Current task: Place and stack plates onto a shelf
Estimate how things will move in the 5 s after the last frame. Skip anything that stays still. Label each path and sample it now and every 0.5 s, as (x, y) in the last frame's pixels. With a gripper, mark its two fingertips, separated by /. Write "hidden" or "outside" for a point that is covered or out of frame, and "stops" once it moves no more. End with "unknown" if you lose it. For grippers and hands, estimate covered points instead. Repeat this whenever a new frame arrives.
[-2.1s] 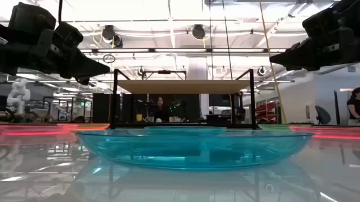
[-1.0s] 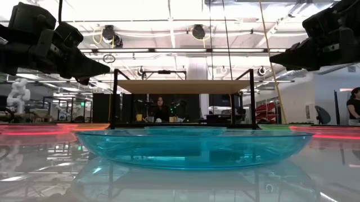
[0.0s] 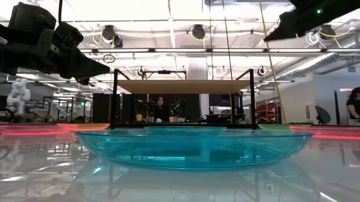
translucent green plate: (274, 127) (274, 127) (274, 127) (274, 127) (284, 125) (301, 122) (283, 87) (235, 54) (218, 69) (218, 76) (221, 77)
robot's right gripper: (264, 42)/(264, 42) (275, 83)/(276, 83) (288, 119)/(291, 114) (290, 131)/(295, 125) (294, 131)/(295, 131) (285, 119)/(285, 119) (264, 75)/(264, 75) (225, 41)/(225, 41) (209, 68)/(209, 68) (209, 71)/(209, 71) (204, 63)/(205, 62)

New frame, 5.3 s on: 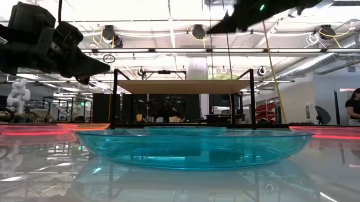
translucent green plate: hidden hidden hidden hidden hidden hidden hidden hidden hidden (49, 42) (165, 38)
robot's left gripper: (111, 67)/(110, 67) (111, 64)/(111, 63) (119, 40)/(118, 40) (126, 45)/(126, 45) (83, 58)/(82, 57) (27, 70)/(22, 68) outside outside outside (67, 50)/(67, 50) (173, 38)/(173, 38)
robot's right gripper: (208, 31)/(209, 32) (238, 2)/(236, 6) outside outside outside outside outside outside/(245, 1) outside/(244, 1) outside/(244, 0) outside

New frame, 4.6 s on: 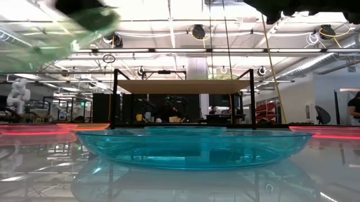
translucent green plate: (49, 42) (194, 38) (211, 56) (211, 61) (211, 72) (216, 77) stops
robot's left gripper: (108, 38)/(108, 38) (182, 41)/(182, 41) (199, 55)/(199, 55) (198, 62)/(198, 62) (200, 61)/(201, 58) (189, 15)/(189, 11) outside (159, 13)/(157, 8) (159, 16)/(157, 11) stops
robot's right gripper: outside outside outside/(243, 1) outside outside (243, 21)/(242, 24) (233, 61)/(230, 61) (233, 114)/(226, 111) (221, 138)/(216, 129) (222, 146)/(216, 137) (218, 141)/(218, 141)

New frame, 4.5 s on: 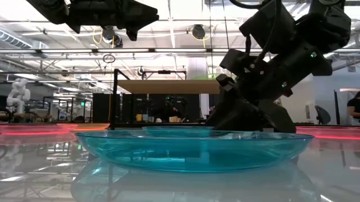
translucent blue plate: (182, 131) (189, 131) (197, 130) (199, 130) (198, 130) (202, 130) (208, 130) (210, 130) (210, 130) (214, 129) (216, 104)
robot's right gripper: (222, 146)/(216, 137) (218, 141)/(218, 141) (210, 83)/(210, 83) (235, 114)/(230, 109) (237, 136)/(229, 126) (233, 144)/(229, 138) (223, 111)/(223, 111) (225, 73)/(224, 72) (230, 127)/(225, 120) (231, 134)/(230, 133) (227, 102)/(227, 102)

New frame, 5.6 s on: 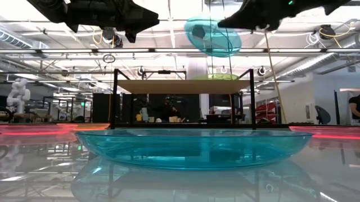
translucent blue plate: (213, 37) (214, 57) (215, 73) (215, 75) stops
translucent blue plate: (194, 148) (194, 148) (194, 148) (194, 148) (194, 148) (194, 148) (194, 148) (192, 148) (189, 147) (185, 146) (185, 148)
robot's left gripper: (159, 22)/(158, 17) (160, 22)/(159, 17) (159, 22)/(157, 17) (168, 40)/(164, 33) (175, 86)/(169, 77) (187, 123)/(177, 113) (178, 131)/(165, 120) (177, 129)/(172, 125) (175, 130)/(172, 128) (178, 131)/(169, 124) (182, 144)/(174, 138)
robot's right gripper: (219, 27)/(219, 27) (215, 58)/(215, 58) (213, 56)/(214, 55) (223, 11)/(224, 13) (232, 11)/(230, 15) (231, 13)/(230, 17) stops

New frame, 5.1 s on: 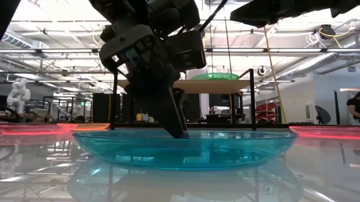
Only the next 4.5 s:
translucent blue plate: (185, 149) (193, 109) (201, 69) (208, 56) (212, 74) (215, 76) stops
robot's left gripper: (182, 144)/(175, 140) (185, 99)/(184, 99) (189, 47)/(189, 47) (199, 56)/(199, 56) (197, 72)/(199, 69) (193, 23)/(195, 17) outside outside (132, 3)/outside (132, 5)/outside
robot's right gripper: (232, 15)/(230, 19) (232, 14)/(230, 18) outside outside outside (242, 2)/(239, 7) (244, 21)/(242, 25) (245, 25)/(243, 29) (238, 34)/(237, 38) (276, 77)/(274, 79)

